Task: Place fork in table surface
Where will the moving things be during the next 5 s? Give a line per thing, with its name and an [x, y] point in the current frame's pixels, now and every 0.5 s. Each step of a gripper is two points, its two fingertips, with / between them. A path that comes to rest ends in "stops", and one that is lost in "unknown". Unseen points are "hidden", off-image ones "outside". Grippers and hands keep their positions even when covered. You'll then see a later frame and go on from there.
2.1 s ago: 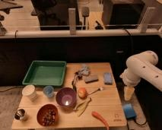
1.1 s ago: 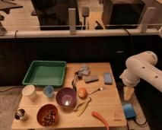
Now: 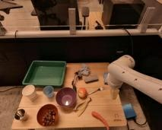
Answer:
robot's right gripper: [112, 97]/[105, 79] [109, 97]/[102, 81] [107, 98]/[98, 82] [105, 100]/[95, 85] [101, 103]/[91, 88] [100, 104]/[88, 90] [100, 105]/[86, 93] [100, 105]/[86, 93] [99, 100]/[86, 88] [97, 98]/[85, 86] [96, 97]/[86, 85]

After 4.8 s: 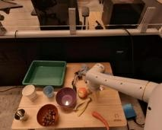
robot's right gripper: [96, 97]/[85, 85] [96, 97]/[86, 85] [96, 97]/[86, 85] [96, 97]/[86, 85] [96, 97]/[86, 85] [96, 97]/[86, 85] [96, 97]/[86, 85] [96, 97]/[86, 85] [96, 97]/[86, 85] [103, 103]/[91, 91] [103, 104]/[90, 93]

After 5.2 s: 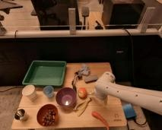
metal fork: [96, 91] [96, 91] [96, 91] [97, 92] [98, 93] [98, 93] [98, 94] [99, 90] [99, 87] [99, 88] [99, 90]
robot's right gripper: [103, 104]/[90, 93] [103, 102]/[90, 91] [100, 97]/[89, 86] [98, 96]/[91, 87] [96, 93]/[94, 90] [95, 92]/[95, 91] [96, 92]/[95, 91] [99, 88]/[98, 87] [99, 86]/[99, 85] [99, 86]/[98, 86] [100, 91]/[97, 86]

